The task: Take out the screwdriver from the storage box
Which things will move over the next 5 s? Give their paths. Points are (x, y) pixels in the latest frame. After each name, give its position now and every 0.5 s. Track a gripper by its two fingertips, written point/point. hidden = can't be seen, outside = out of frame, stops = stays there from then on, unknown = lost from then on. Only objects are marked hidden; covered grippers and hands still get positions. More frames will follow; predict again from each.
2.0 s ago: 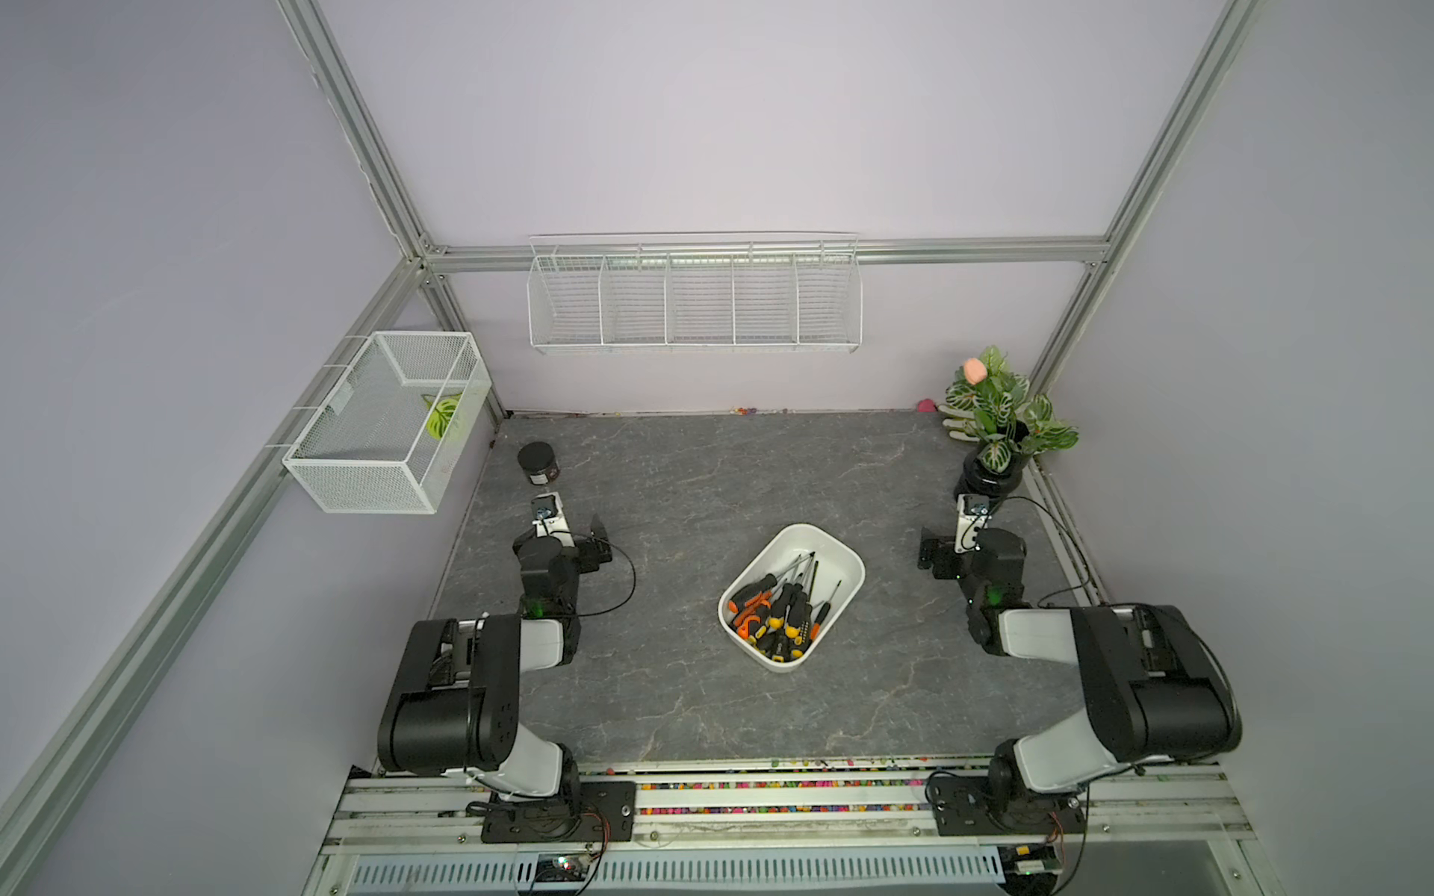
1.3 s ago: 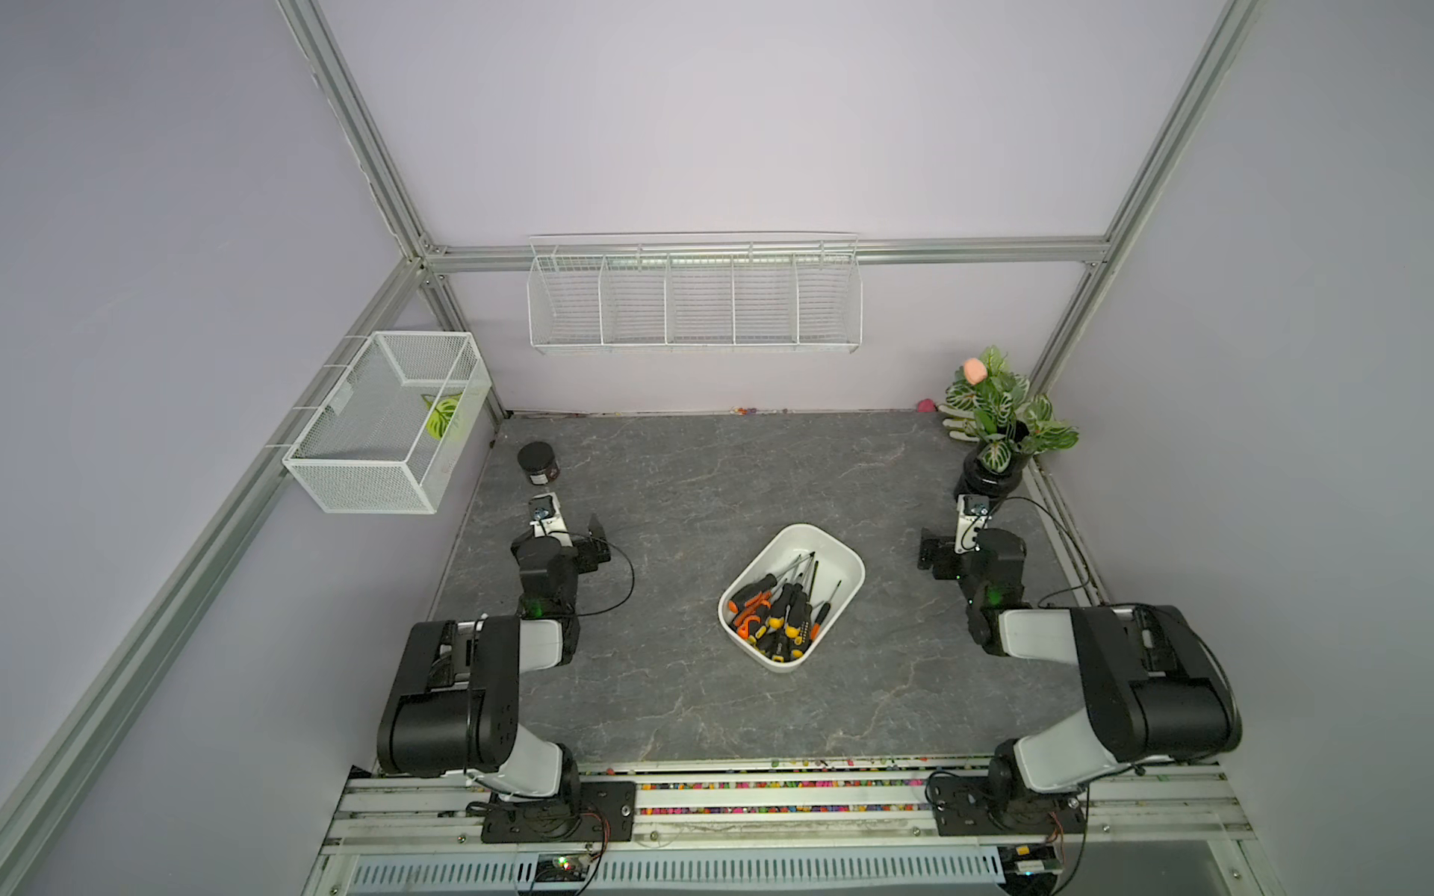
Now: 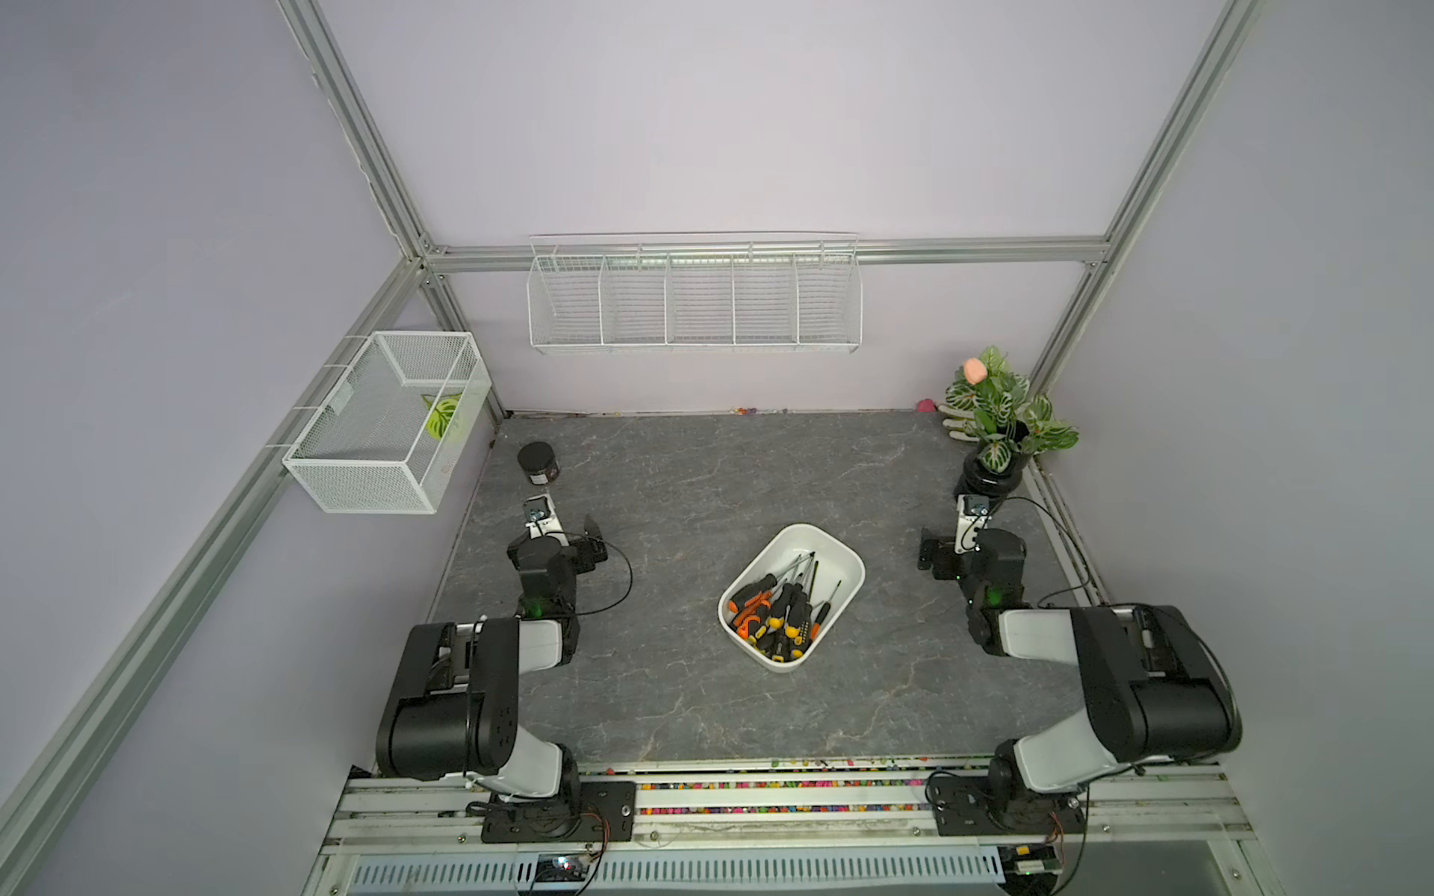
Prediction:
left gripper: (589, 520)/(605, 553) (589, 519)/(605, 552) (585, 506)/(601, 540) (596, 477)/(610, 510) (688, 511)/(692, 542) (730, 528)/(729, 559) (764, 530)/(761, 560) (784, 538)/(774, 564) (779, 552)/(764, 572) (766, 564)/(750, 576) (753, 576)/(735, 580)
right gripper: (919, 567)/(925, 535) (920, 567)/(926, 535) (925, 560)/(932, 527) (928, 542)/(933, 508) (905, 576)/(902, 540) (887, 603)/(881, 566) stops

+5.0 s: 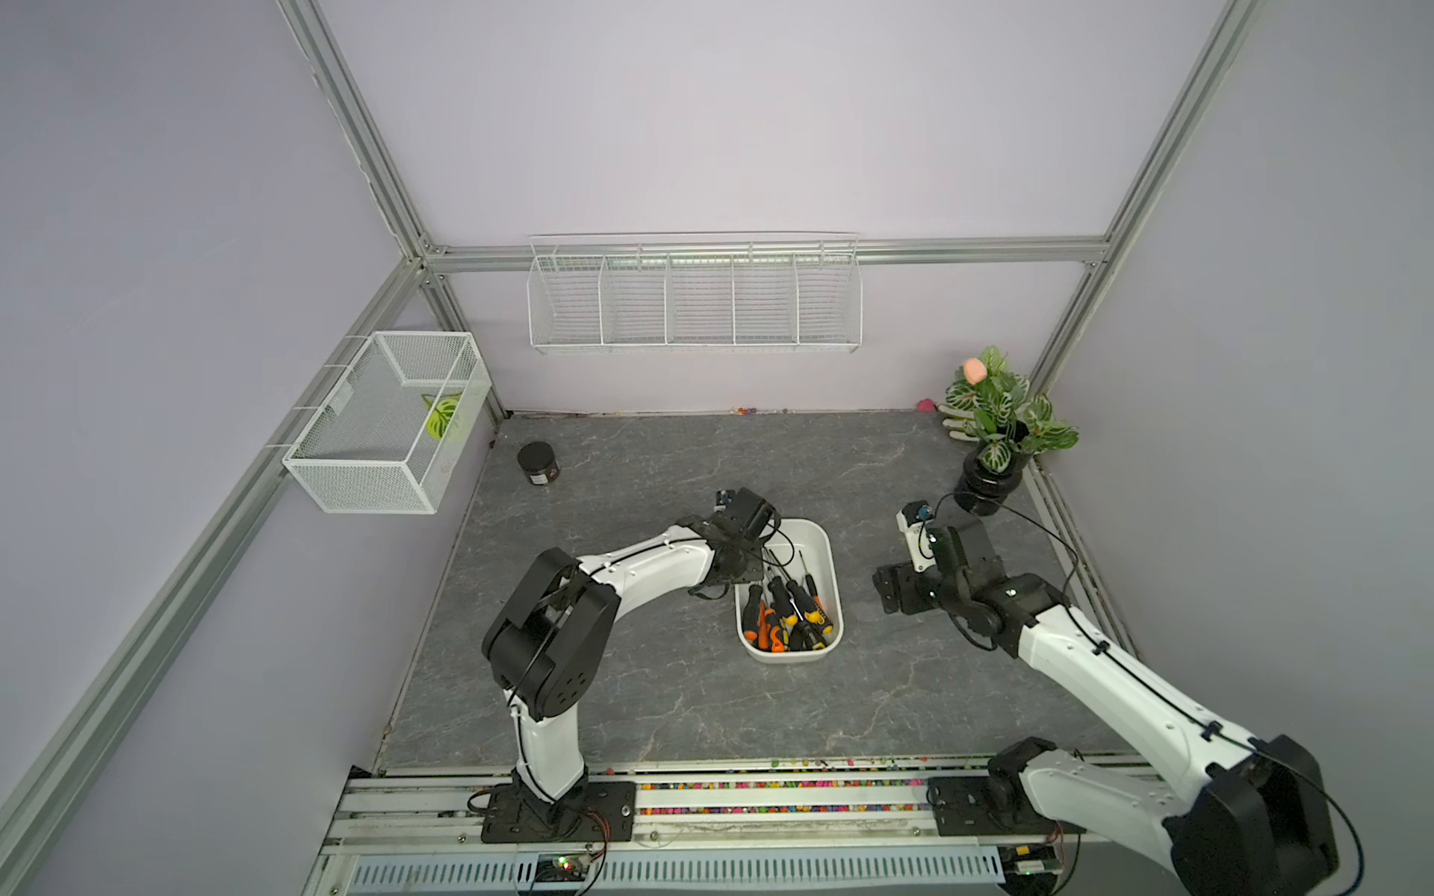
white storage box: (786, 591) (784, 591) (784, 589) (784, 580) (789, 583) (789, 584) (789, 586) (789, 587) (783, 588) (769, 589) (754, 591)
black screwdriver with yellow cap: (798, 594) (793, 594) (793, 591) (798, 585) (802, 587) (804, 585) (806, 585) (813, 589) (843, 594) stops
black screwdriver with yellow cap: (782, 616) (780, 616) (780, 614) (782, 605) (784, 607) (784, 609) (784, 611) (784, 612) (779, 610) (764, 607) (750, 604)
left gripper: (753, 576)/(735, 580) (746, 567)/(730, 571) (744, 560)/(728, 564) (742, 556)/(726, 560) (744, 565)/(728, 571) (744, 566)/(728, 573) (742, 568)/(727, 575) (742, 569)/(726, 576) (737, 569)/(721, 575) (724, 568)/(708, 573) (711, 567)/(695, 572)
right gripper: (885, 612)/(876, 573) (867, 603)/(852, 567) (858, 614)/(838, 580) (825, 627)/(804, 598) (811, 616)/(795, 593) (799, 606)/(807, 592) (800, 598)/(813, 588) (811, 603)/(822, 594) (845, 609)/(856, 602) (839, 607)/(851, 601) (834, 605)/(847, 601)

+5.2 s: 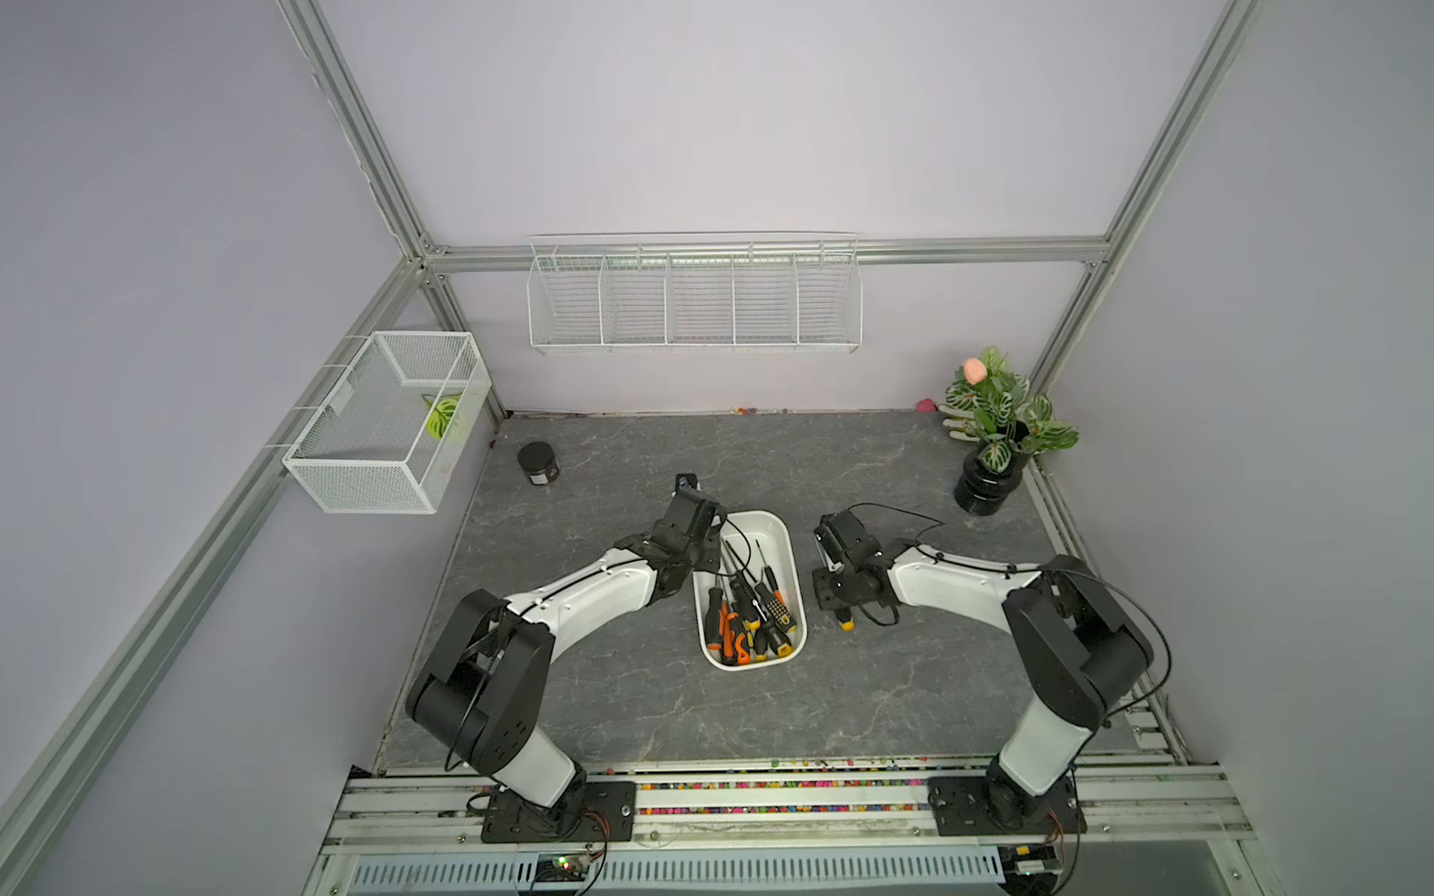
black screwdriver with yellow cap: (836, 596) (826, 568) stops
right gripper: (831, 605)/(845, 600) (821, 579)/(835, 575) (818, 576)/(835, 571) (817, 574)/(839, 568) (819, 572)/(840, 564) (812, 605)/(826, 587) (783, 626)/(798, 609) (767, 622)/(785, 608) (759, 608)/(781, 596) stops

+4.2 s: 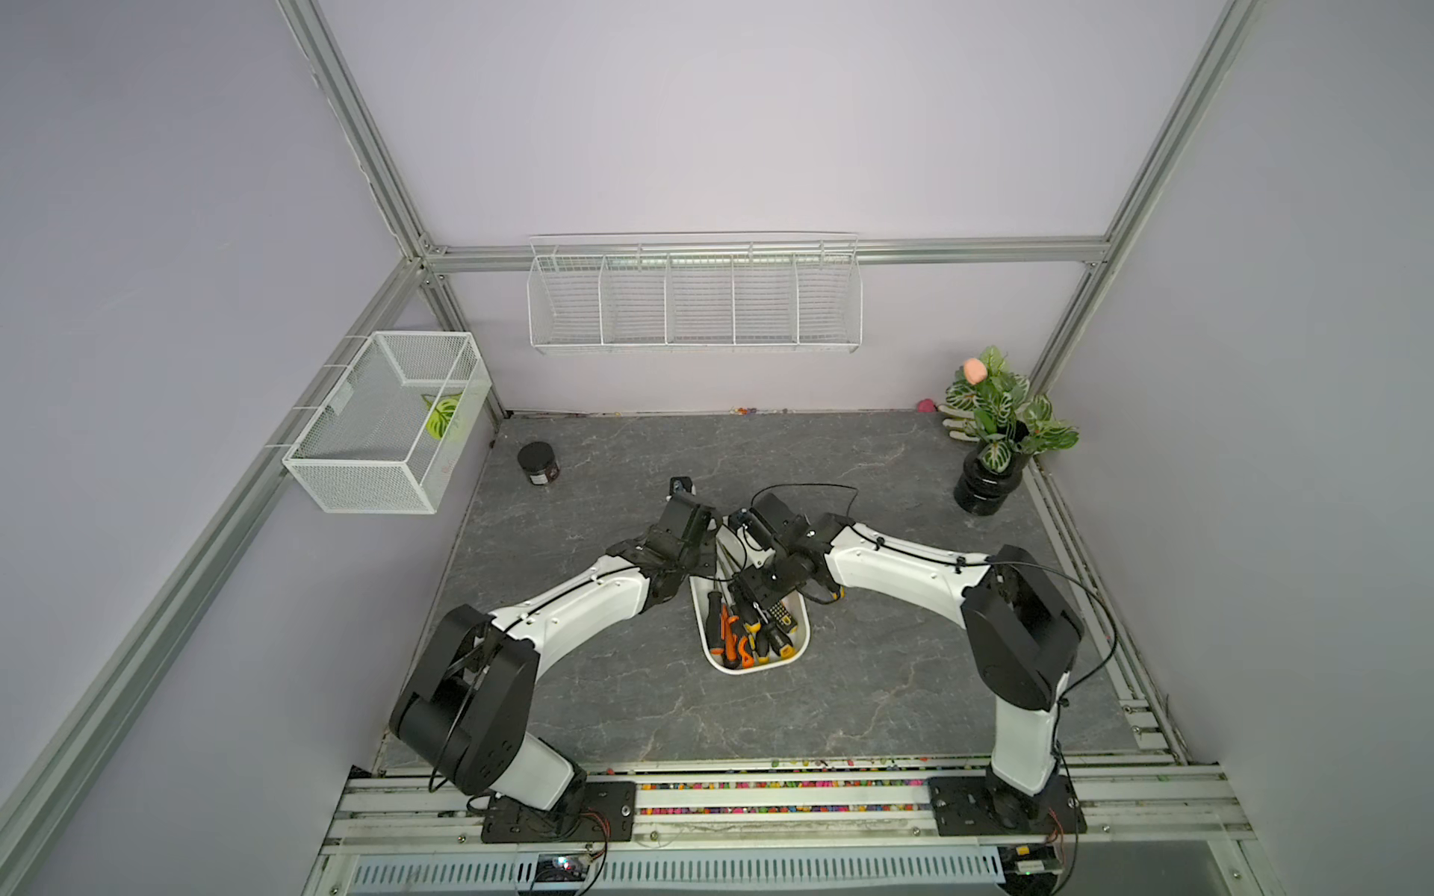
long black and yellow screwdriver: (764, 594) (768, 592) (771, 591) (788, 586) (805, 581) (853, 563) (863, 561) (854, 561) stops
right gripper: (755, 603)/(778, 591) (762, 601)/(779, 590) (766, 598)/(780, 589) (784, 594)/(797, 585) (801, 590)/(814, 581) (847, 574)/(863, 569) (857, 568)/(872, 563) (847, 564)/(863, 560) stops

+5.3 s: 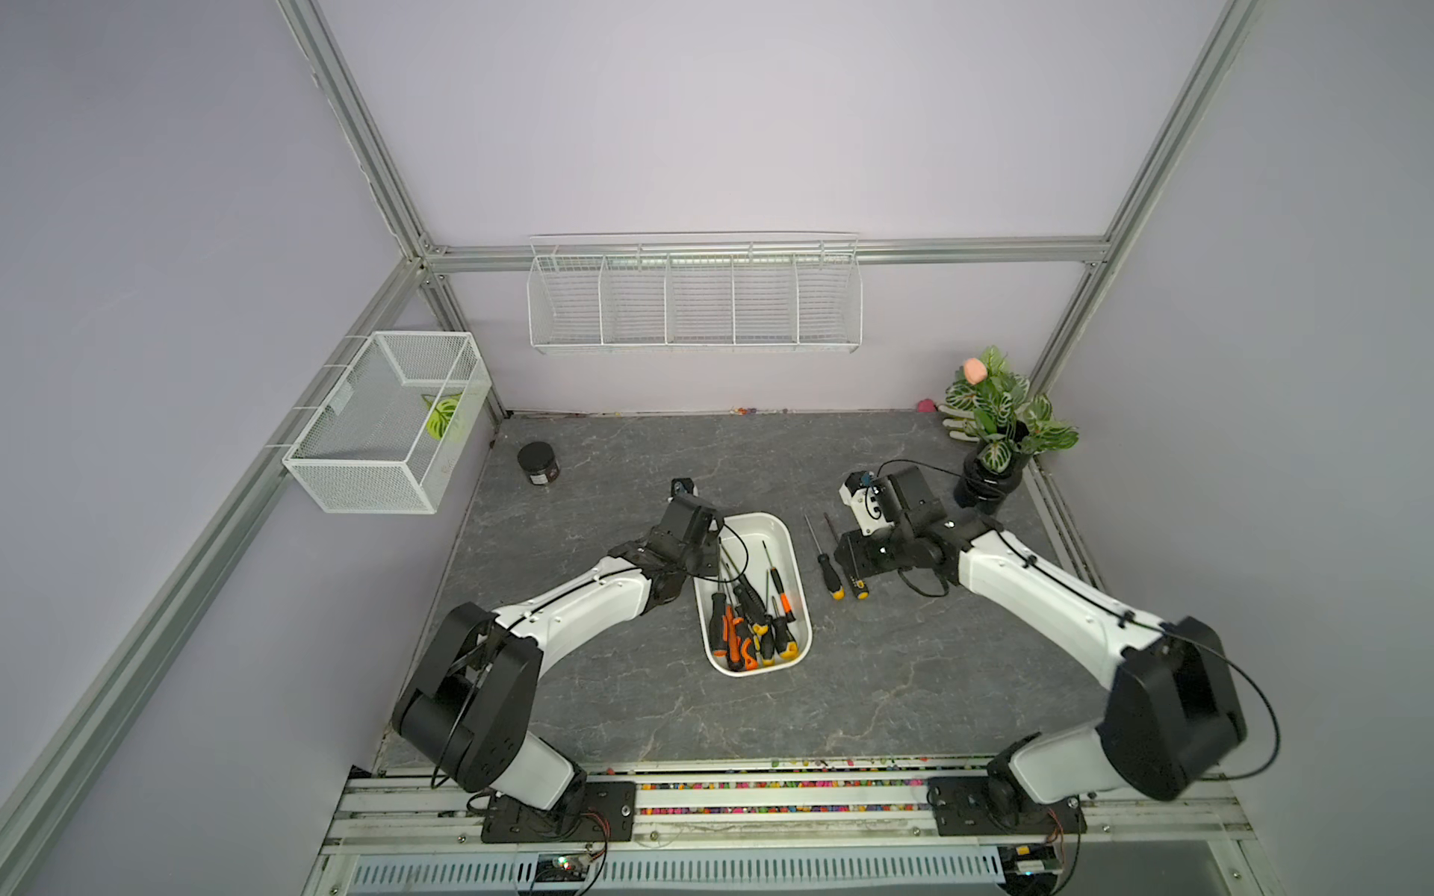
black screwdriver with yellow cap: (748, 600) (748, 600) (748, 600) (748, 600) (749, 600) (751, 600) (755, 603) (759, 610) (766, 614) (774, 614) (783, 595)
right gripper: (842, 573)/(865, 564) (807, 634)/(820, 614) (757, 625)/(778, 614) (742, 614)/(764, 605) (738, 603)/(760, 596) (741, 603)/(760, 597) (747, 608)/(762, 602) (753, 616)/(768, 609) (758, 616)/(774, 610) (765, 612)/(781, 608) (776, 592)/(792, 590)

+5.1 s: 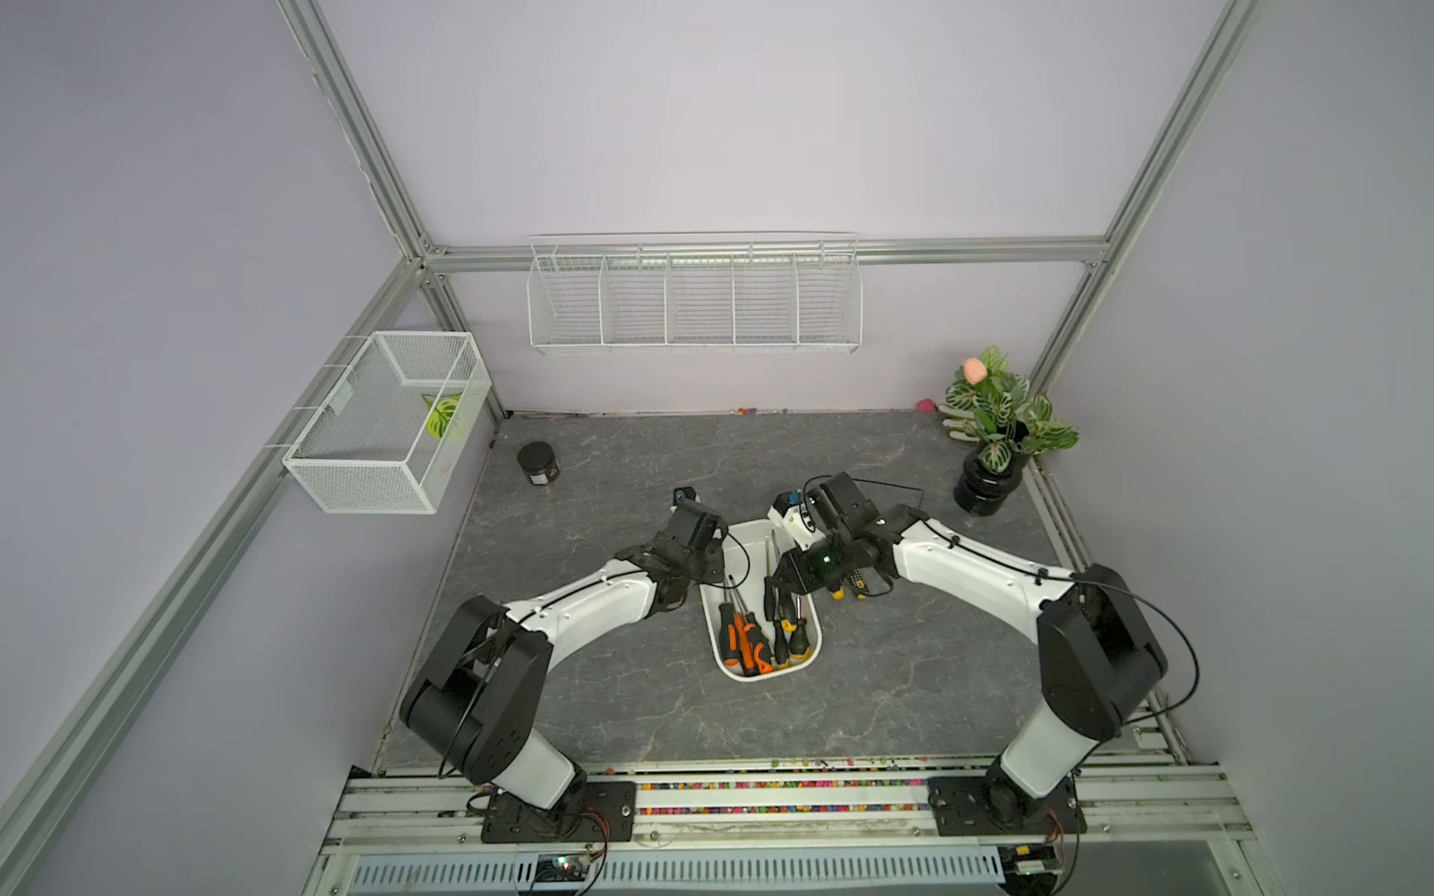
black screwdriver with yellow cap: (784, 591) (821, 561) (877, 565) stops
right gripper: (778, 589)/(793, 587) (814, 556)/(829, 556) (870, 561)/(886, 559) (870, 566)/(886, 562) (863, 565)/(879, 560) (861, 564)/(879, 560) (859, 564)/(880, 560) (838, 573)/(862, 570) (800, 610)/(822, 603) (765, 615)/(788, 609) (757, 603)/(780, 596)

